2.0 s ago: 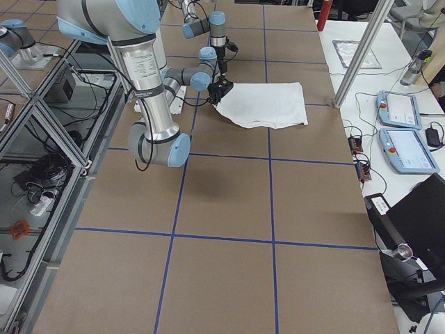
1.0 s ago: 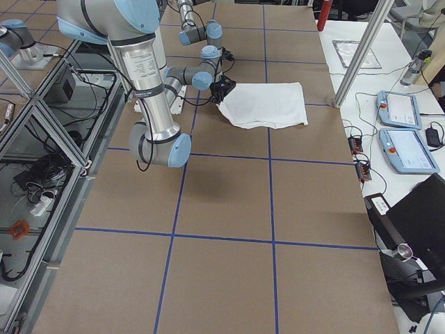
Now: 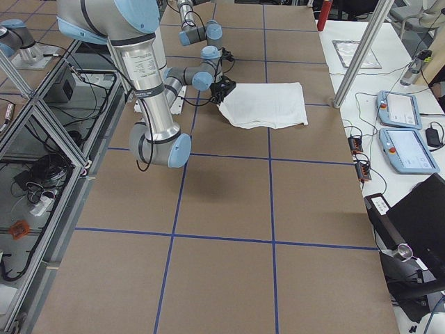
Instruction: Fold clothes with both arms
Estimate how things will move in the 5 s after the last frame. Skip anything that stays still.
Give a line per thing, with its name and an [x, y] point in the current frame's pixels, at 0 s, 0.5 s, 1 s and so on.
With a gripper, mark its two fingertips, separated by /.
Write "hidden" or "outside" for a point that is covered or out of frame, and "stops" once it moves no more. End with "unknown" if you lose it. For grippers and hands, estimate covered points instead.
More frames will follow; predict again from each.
white cloth garment: [264, 104] [264, 104] [262, 104] [247, 102] [235, 101] [230, 100] [232, 100] [235, 100] [238, 100] stops
robot's left gripper: [214, 84]/[218, 88] [216, 86]/[218, 88] [219, 82]/[219, 82] [211, 72]/[212, 72] [197, 60]/[197, 60] [194, 57]/[194, 57] [213, 56]/[213, 56] [230, 59]/[230, 59] [239, 61]/[239, 61] [246, 68]/[246, 68] [252, 73]/[252, 73]
robot's right gripper: [222, 106]/[221, 107] [222, 106]/[221, 107] [221, 107]/[220, 107] [207, 100]/[206, 101] [190, 87]/[189, 87] [195, 83]/[195, 84] [214, 87]/[214, 87] [228, 89]/[227, 90] [238, 90]/[238, 91] [247, 96]/[247, 97] [249, 102]/[248, 103]

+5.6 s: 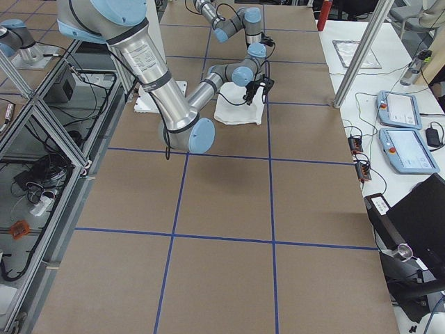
robot's left gripper: [255, 75]/[256, 76] [260, 69]/[265, 71] [265, 54]/[271, 60] [271, 26]/[272, 33] [270, 0]/[267, 8] outside/[260, 1] outside outside/[253, 0] outside stops
robot's right gripper: [250, 103]/[248, 105] [255, 100]/[249, 108] [265, 97]/[259, 110] [283, 124]/[283, 139] [282, 163]/[287, 182] [267, 192]/[272, 214] [257, 201]/[259, 224] [254, 203]/[253, 227] [254, 202]/[251, 226] [252, 205]/[249, 228] [247, 204]/[244, 228]

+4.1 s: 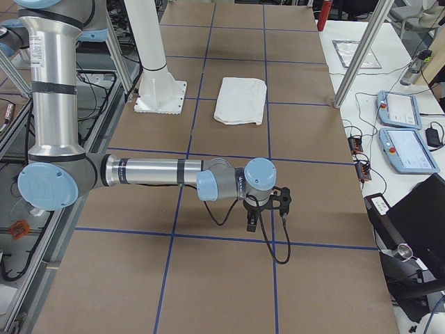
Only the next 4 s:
robot's right gripper: [254, 202]/[251, 226] [252, 205]/[249, 229] [247, 203]/[242, 227] [244, 203]/[239, 227] [243, 204]/[238, 227] stops

